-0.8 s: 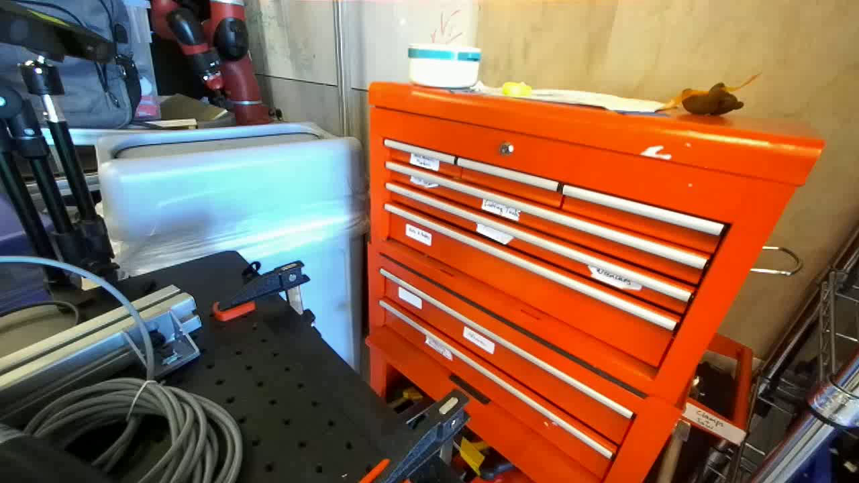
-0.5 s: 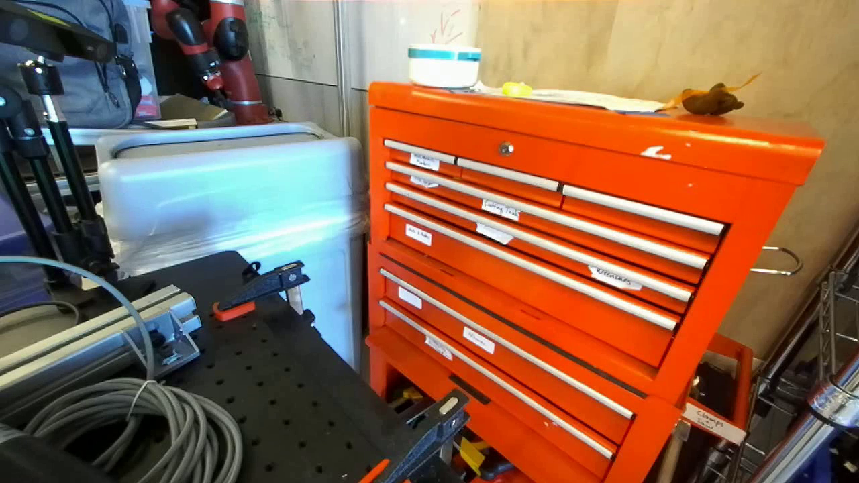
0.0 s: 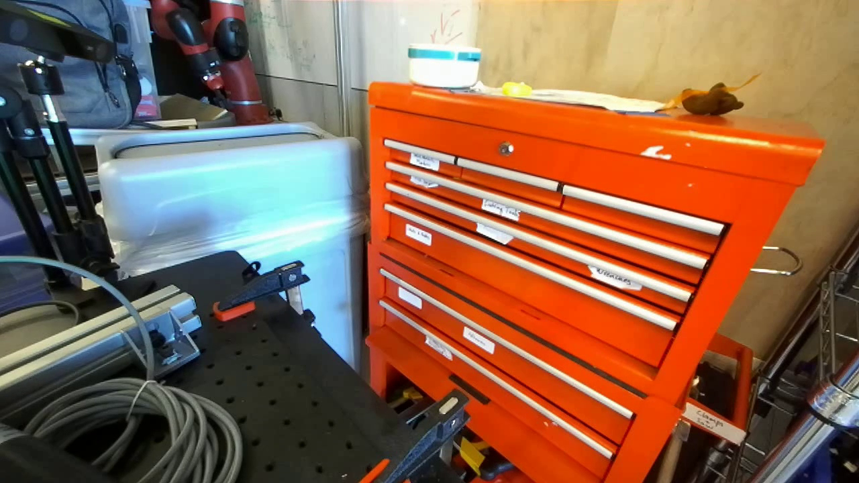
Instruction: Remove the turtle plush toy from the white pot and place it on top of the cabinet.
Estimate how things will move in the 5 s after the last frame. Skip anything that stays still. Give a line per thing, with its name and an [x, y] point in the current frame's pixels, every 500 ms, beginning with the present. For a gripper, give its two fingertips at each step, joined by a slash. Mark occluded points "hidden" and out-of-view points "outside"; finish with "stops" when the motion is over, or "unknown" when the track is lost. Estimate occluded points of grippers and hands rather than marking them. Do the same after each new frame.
black robot gripper: outside outside outside outside outside [435, 12]/[450, 7] [439, 13]/[456, 7] [438, 21]/[455, 16] [437, 34]/[453, 30] [437, 53]/[453, 51] [436, 63]/[449, 64]

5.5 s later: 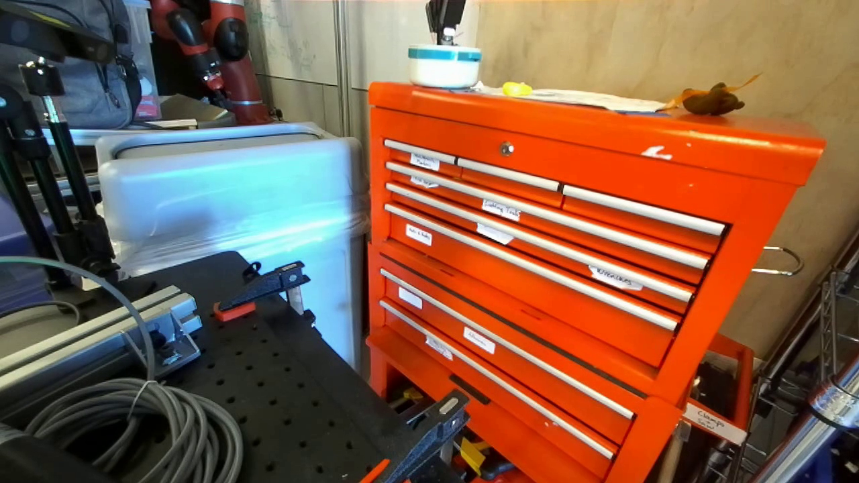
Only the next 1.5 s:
white spotted turtle plush: [446, 47] [494, 7] [558, 28] [581, 71]
black robot gripper: [438, 48]/[444, 47] [484, 7]/[489, 7] [549, 26]/[553, 27] [570, 68]/[574, 70]

